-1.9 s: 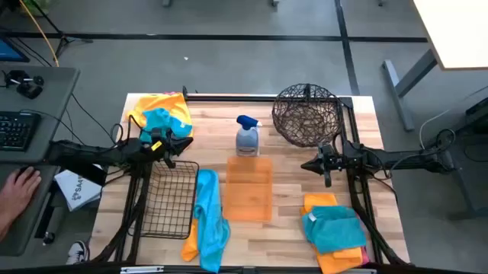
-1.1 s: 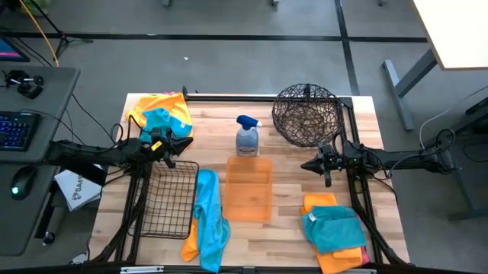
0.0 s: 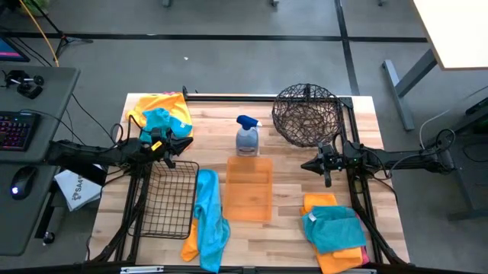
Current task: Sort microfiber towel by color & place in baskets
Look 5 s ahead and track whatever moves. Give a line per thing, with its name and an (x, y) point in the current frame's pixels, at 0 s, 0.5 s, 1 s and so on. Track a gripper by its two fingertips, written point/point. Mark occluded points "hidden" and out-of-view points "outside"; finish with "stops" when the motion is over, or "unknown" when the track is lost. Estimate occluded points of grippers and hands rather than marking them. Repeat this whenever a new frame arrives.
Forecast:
teal microfiber towel: (333, 228) (333, 228) (333, 228) (333, 228) (333, 228) (333, 228) (333, 228) (312, 201) (297, 140) (299, 115) (301, 126)
robot's right gripper: (301, 167)/(301, 167) (301, 167)/(301, 167) (301, 160)/(301, 160) (306, 164)/(304, 161) (333, 219)/(332, 209) (330, 236)/(331, 225) (326, 229)/(326, 225) (316, 216)/(316, 216) (323, 92)/(323, 92) (315, 99)/(315, 99) (312, 110)/(319, 105)

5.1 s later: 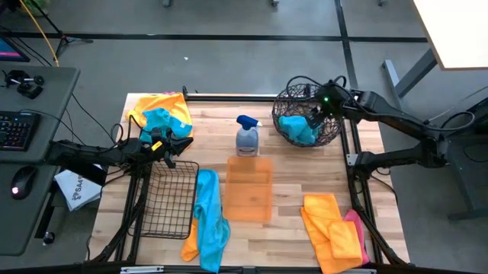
orange microfiber towel: (331, 234) (331, 234) (331, 234) (329, 233) (328, 231) (326, 230) (279, 208) (244, 198) (245, 192) (252, 181) (250, 188)
robot's right gripper: (311, 112)/(321, 105) (302, 171)/(307, 164) (339, 235)/(346, 220) (343, 260)/(343, 241) (347, 262)/(344, 243) (340, 248)/(340, 247) (276, 204)/(276, 204) (245, 174)/(245, 174) (259, 173)/(259, 173) (251, 171)/(251, 171) (250, 198)/(250, 198)

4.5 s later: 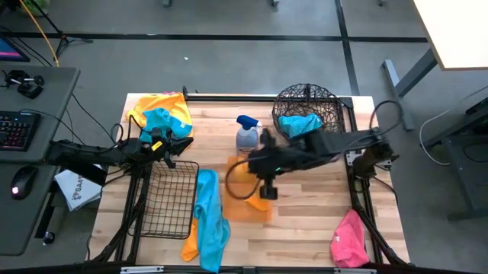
orange microfiber towel: (249, 183) (250, 188) (250, 194) stops
robot's left gripper: (193, 140)/(193, 140) (193, 140)/(193, 140) (193, 140)/(193, 140) (189, 134)/(189, 134) (188, 115)/(188, 115) (179, 83)/(179, 83) (177, 77)/(177, 77) (184, 98)/(188, 100) (160, 129)/(170, 134) (160, 120)/(170, 124) (157, 122)/(166, 125)
robot's right gripper: (250, 174)/(250, 174) (250, 198)/(250, 198) (253, 192)/(253, 190) (261, 194)/(258, 178) (254, 141)/(254, 124) (253, 124)/(259, 110) (264, 107)/(273, 93) (273, 109)/(282, 94) stops

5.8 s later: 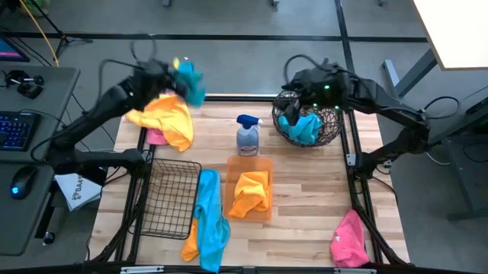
teal microfiber towel: (188, 83) (221, 78) (253, 73) (259, 78) (261, 84) (280, 83) (295, 97) (310, 115) (305, 112) stops
robot's left gripper: (173, 71)/(173, 71) (209, 37)/(209, 37) (258, 47)/(258, 47) (267, 62)/(267, 62) (268, 65)/(268, 65) (240, 49)/(244, 56) (210, 75)/(215, 82) (204, 83)/(209, 89) (212, 100)/(215, 107) (226, 160)/(226, 169) (216, 197)/(219, 205)
robot's right gripper: (273, 104)/(282, 89) (275, 98)/(283, 82) (272, 77)/(284, 59) (266, 75)/(278, 57) (263, 73)/(269, 63) (282, 64)/(282, 63) (314, 83)/(314, 83) (312, 102)/(315, 101) (306, 98)/(320, 94) (300, 113)/(312, 107) (300, 121)/(310, 110)

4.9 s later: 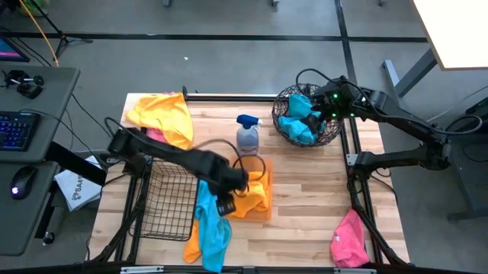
teal microfiber towel: (212, 221) (212, 221) (212, 221) (212, 221) (212, 221) (212, 221) (212, 221) (213, 214) (218, 192) (237, 149) (244, 140)
robot's left gripper: (223, 194)/(226, 202) (210, 206)/(213, 214) (209, 201)/(210, 208) (209, 201)/(209, 201) (212, 199)/(213, 204) (214, 200)/(214, 216) (213, 202)/(212, 217) (210, 200)/(210, 200) (214, 170)/(214, 170) (225, 129)/(225, 129) (240, 119)/(240, 119)
robot's right gripper: (300, 120)/(310, 110) (300, 121)/(310, 110) (300, 120)/(310, 109) (300, 120)/(310, 109) (300, 119)/(310, 109) (300, 119)/(310, 109) (300, 119)/(310, 109) (300, 119)/(310, 109) (297, 121)/(306, 111) (279, 133)/(276, 118) (250, 135)/(257, 116)

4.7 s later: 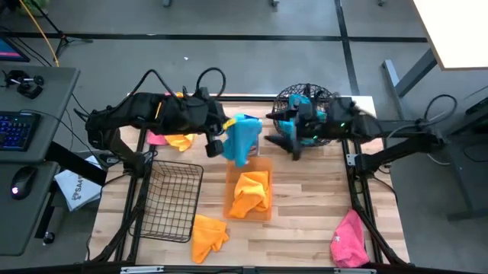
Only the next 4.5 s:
teal microfiber towel: (242, 138) (245, 141) (257, 141) (277, 136) (306, 122) (310, 119) (309, 120) (308, 120) stops
robot's left gripper: (232, 121)/(232, 121) (242, 119)/(242, 119) (257, 120)/(257, 120) (242, 110)/(244, 114) (211, 111)/(217, 119) (212, 115)/(218, 122) (214, 118)/(220, 125) (221, 127)/(225, 136) (235, 139)/(239, 148) (235, 139)/(239, 147)
robot's right gripper: (266, 136)/(267, 117) (245, 134)/(252, 114) (243, 141)/(247, 124) (264, 128)/(264, 127) (299, 103)/(299, 103) (303, 95)/(303, 95) (302, 106)/(310, 104) (304, 95)/(314, 91) (304, 115)/(304, 115) (296, 112)/(296, 112)

